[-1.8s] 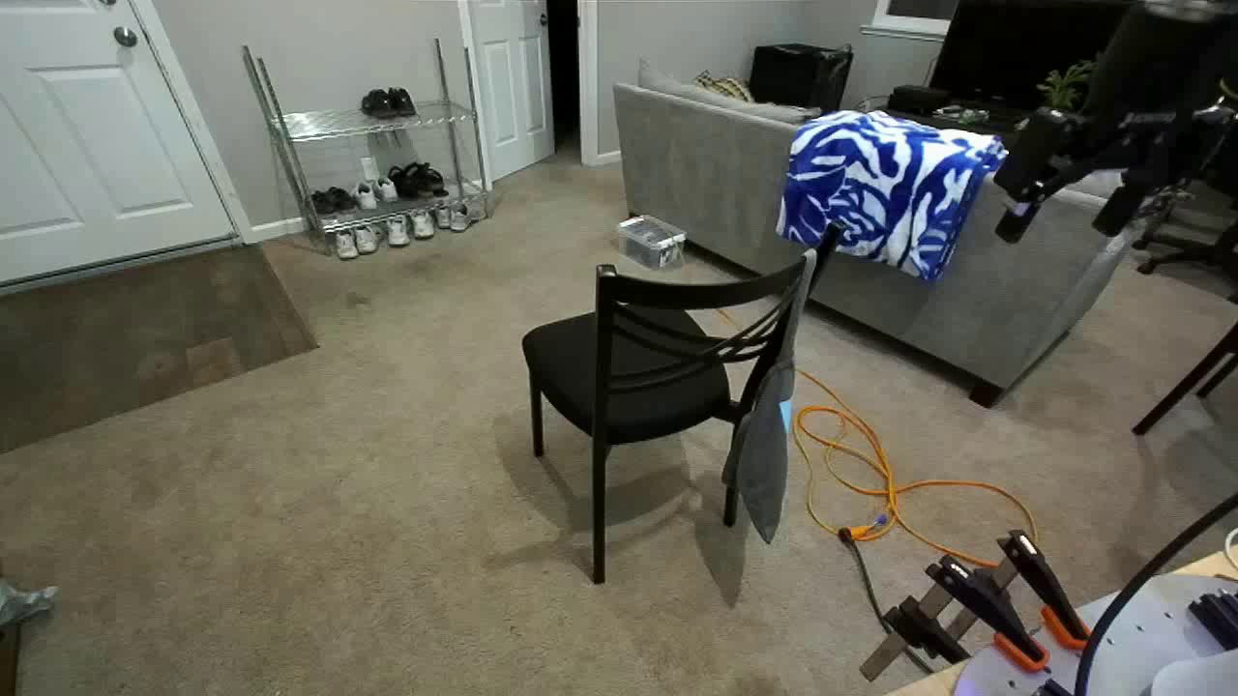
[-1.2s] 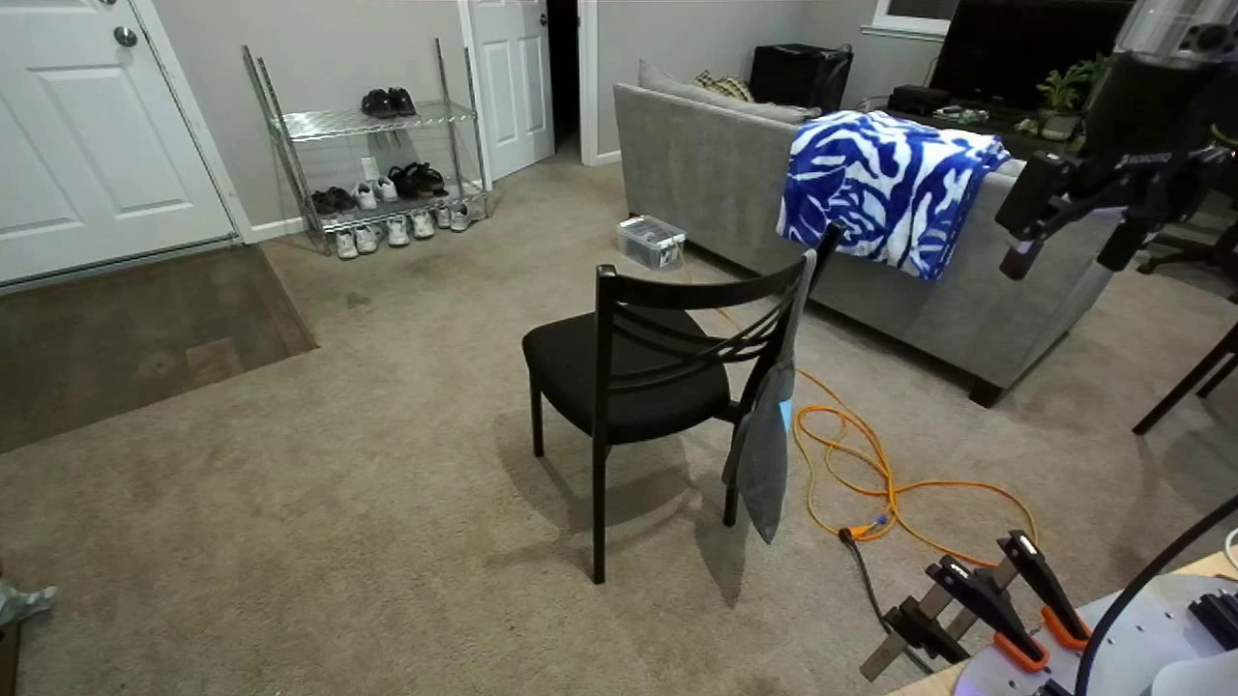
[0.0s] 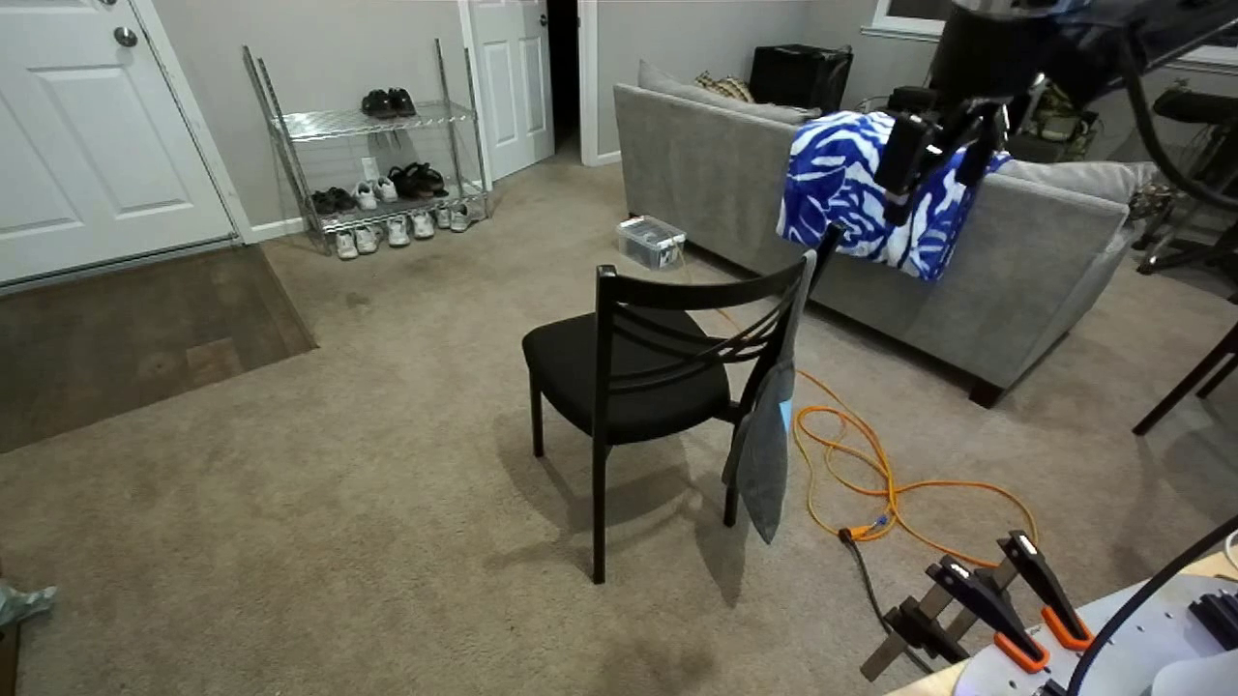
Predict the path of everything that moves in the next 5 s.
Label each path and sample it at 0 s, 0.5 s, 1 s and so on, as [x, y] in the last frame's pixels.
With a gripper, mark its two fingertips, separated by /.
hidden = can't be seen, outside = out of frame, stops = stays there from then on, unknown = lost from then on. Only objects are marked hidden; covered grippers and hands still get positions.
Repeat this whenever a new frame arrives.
gripper: [966, 184]/[898, 219] [911, 169]/[850, 216] [910, 169]/[849, 216] [876, 161]/[834, 209] [815, 188]/[801, 237] [768, 187]/[774, 239] [760, 185]/[770, 239] [761, 186]/[770, 239] [786, 218]/[793, 272] [792, 247]/[799, 301] [786, 251]/[801, 304]

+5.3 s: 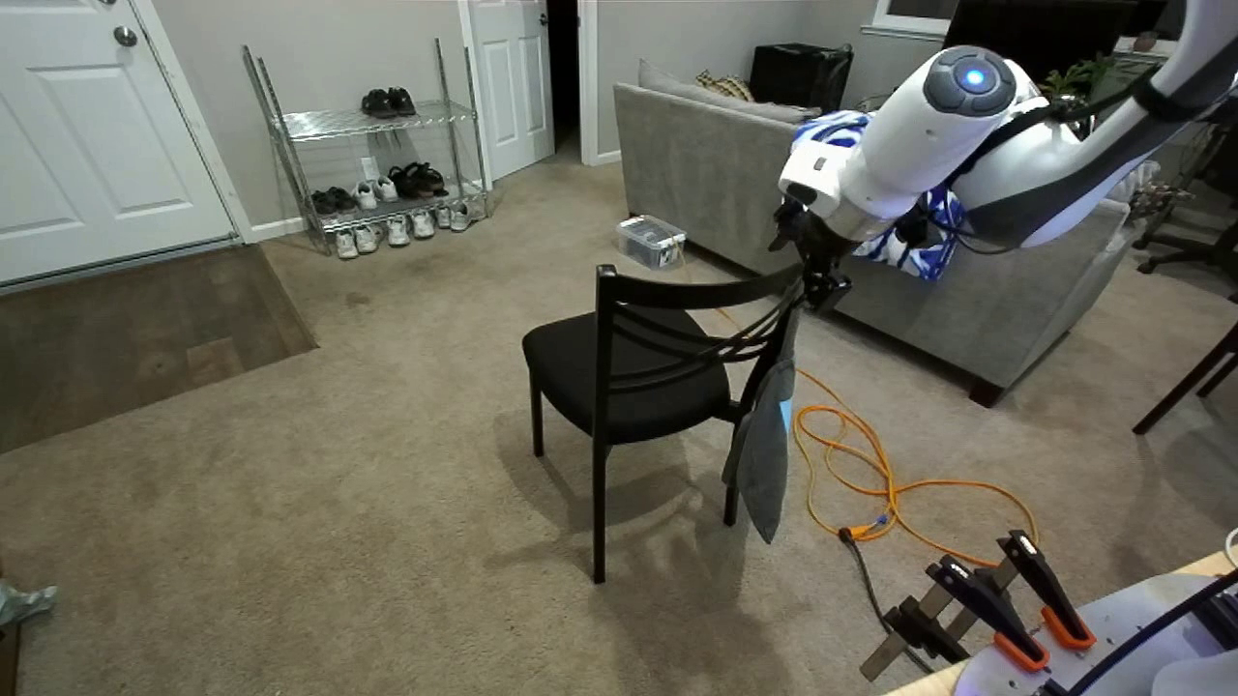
gripper: [775, 252]/[796, 304] [778, 259]/[801, 310] [794, 245]/[810, 296] [810, 243]/[819, 296] [816, 250]/[813, 304] [832, 243]/[821, 297] [843, 257]/[825, 309] [822, 268]/[804, 318] [826, 264]/[807, 315] [820, 281]/[803, 334] [785, 298]/[780, 349]

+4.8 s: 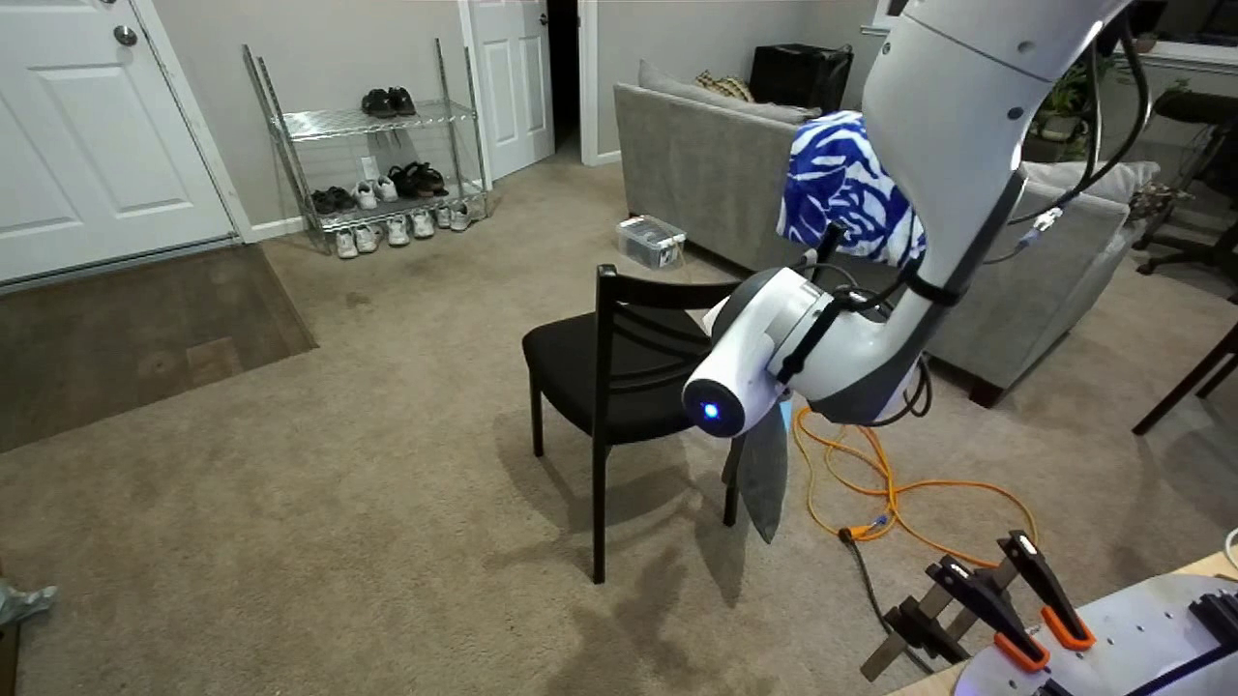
gripper: [802, 293]/[793, 345] [775, 295]/[775, 344] [792, 272]/[793, 317] [793, 276]/[794, 321] [792, 276]/[792, 321] [789, 281]/[790, 322] [786, 278]/[783, 313] [786, 274]/[780, 302] [802, 271]/[791, 303] [813, 265]/[799, 296] [820, 258]/[804, 286]

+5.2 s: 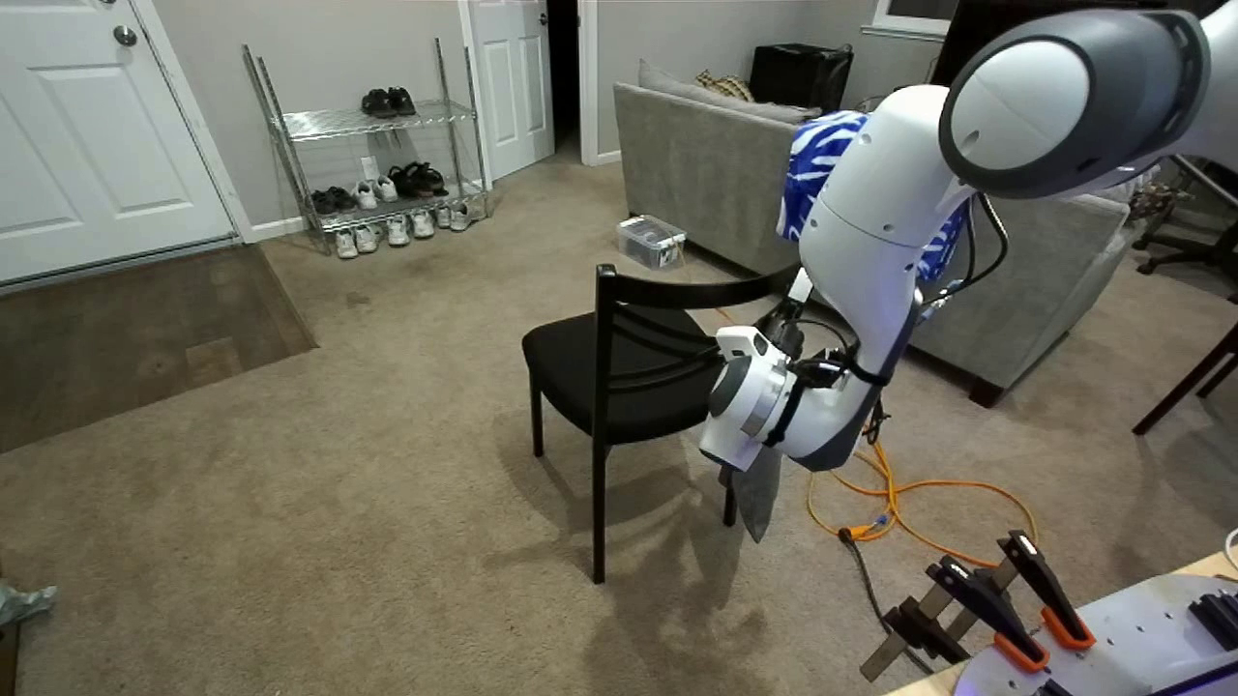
gripper: [813, 257]/[798, 285] [792, 259]/[775, 285] [781, 258]/[764, 283] [795, 257]/[778, 282] [800, 258]/[782, 284] [801, 257]/[783, 283] [802, 255]/[782, 285] [802, 258]/[780, 292] [811, 270]/[790, 306] stops

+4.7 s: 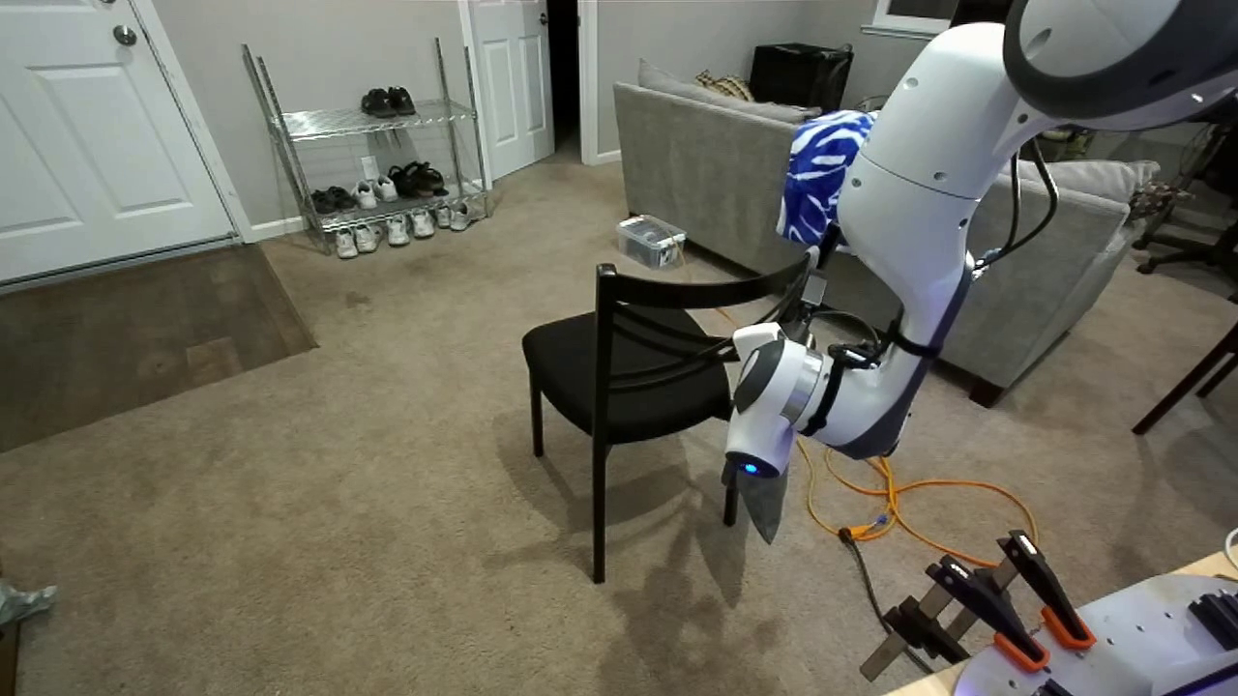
gray tote bag: [768, 429] [768, 429] [770, 429] [770, 429] [770, 429] [779, 429] [788, 429] [782, 429] [773, 429] [781, 432] [792, 434]
gripper: [814, 272]/[794, 307] [812, 269]/[791, 304] [819, 264]/[796, 298] [819, 262]/[796, 297] [814, 254]/[790, 289] [828, 252]/[803, 287] [838, 250]/[813, 284] [829, 249]/[804, 283] [820, 239]/[795, 274] [840, 238]/[814, 273] [862, 241]/[835, 276]

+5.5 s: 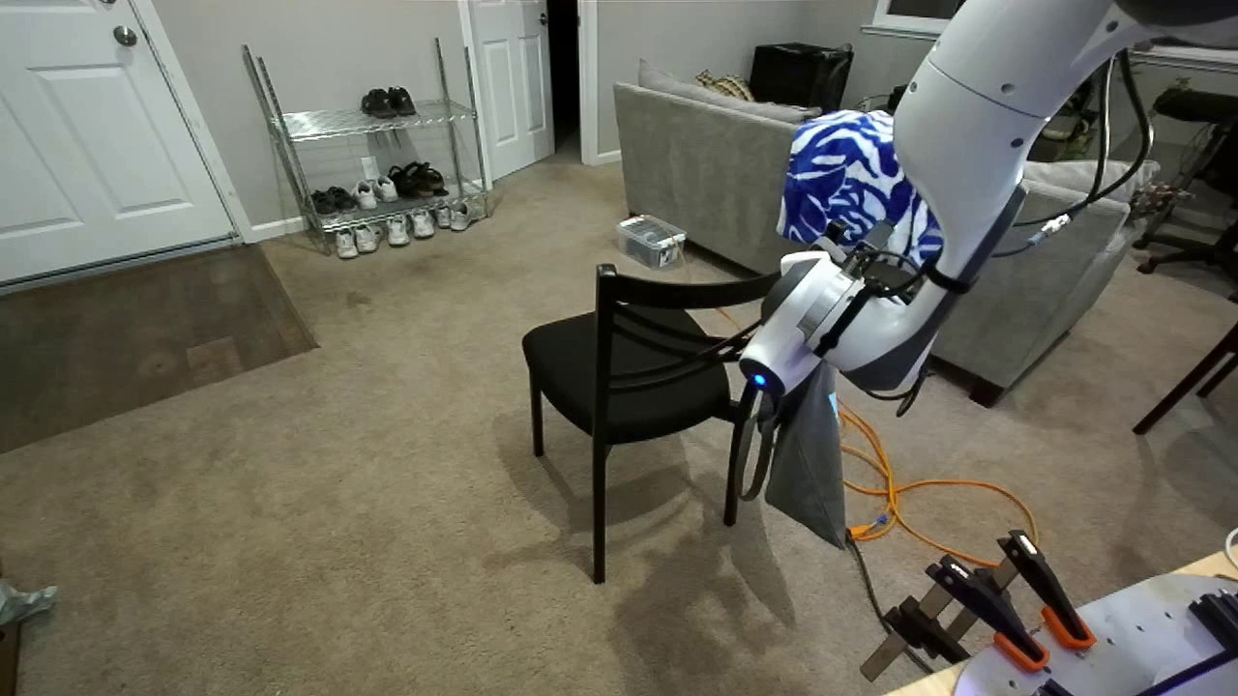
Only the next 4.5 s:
gray tote bag: [803, 437] [821, 422] [830, 411] [826, 405] [821, 398] [849, 399] [837, 423] [782, 444] [780, 456] [741, 464]
gripper: [887, 223]/[858, 260] [912, 201]/[880, 239] [926, 185]/[895, 225] [914, 156]/[887, 201] [920, 134]/[892, 182] [939, 141]/[915, 191] [891, 170]/[881, 220] [855, 188]/[851, 235] [812, 204]/[811, 250] [774, 210]/[774, 256]

